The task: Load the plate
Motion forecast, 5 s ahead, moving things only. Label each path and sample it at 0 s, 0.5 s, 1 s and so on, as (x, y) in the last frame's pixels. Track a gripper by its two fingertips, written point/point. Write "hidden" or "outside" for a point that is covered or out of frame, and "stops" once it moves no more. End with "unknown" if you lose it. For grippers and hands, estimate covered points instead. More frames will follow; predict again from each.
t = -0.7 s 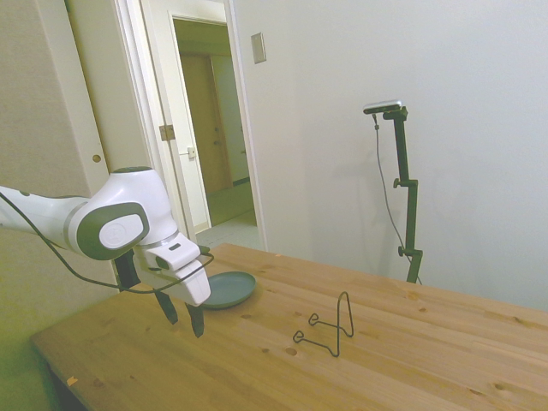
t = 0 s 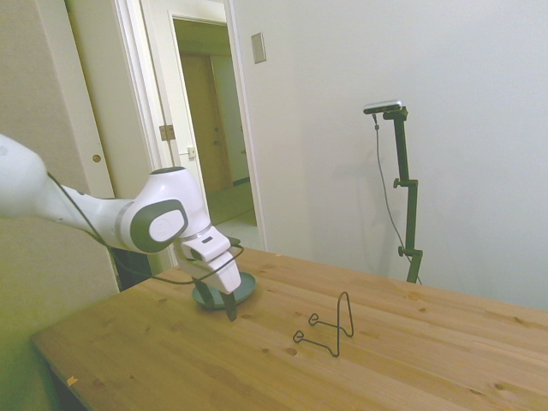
teal plate: (224, 290) (224, 290) (224, 290) (224, 290) (224, 290) (224, 290) (223, 290) (222, 286) (218, 279) (223, 271) (262, 274)
gripper: (232, 315)/(213, 304) (258, 300)/(241, 287) (264, 309)/(246, 292) (254, 303)/(237, 287) (253, 303)/(237, 287) (251, 302)/(237, 288) (247, 300)/(241, 294) (244, 296)/(244, 296) (236, 281)/(236, 281) (242, 260)/(242, 260) (281, 247)/(281, 247)

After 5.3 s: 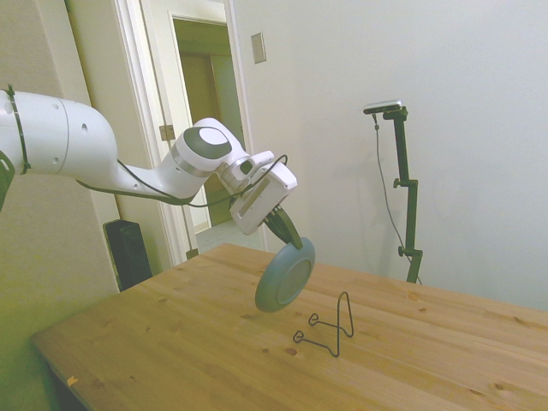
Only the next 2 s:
teal plate: (285, 275) (305, 283) (313, 293) (315, 299) (318, 302)
gripper: (298, 244)/(298, 244) (317, 240)/(316, 240) (325, 260)/(325, 260) (330, 267)/(330, 267) (333, 269)/(333, 269)

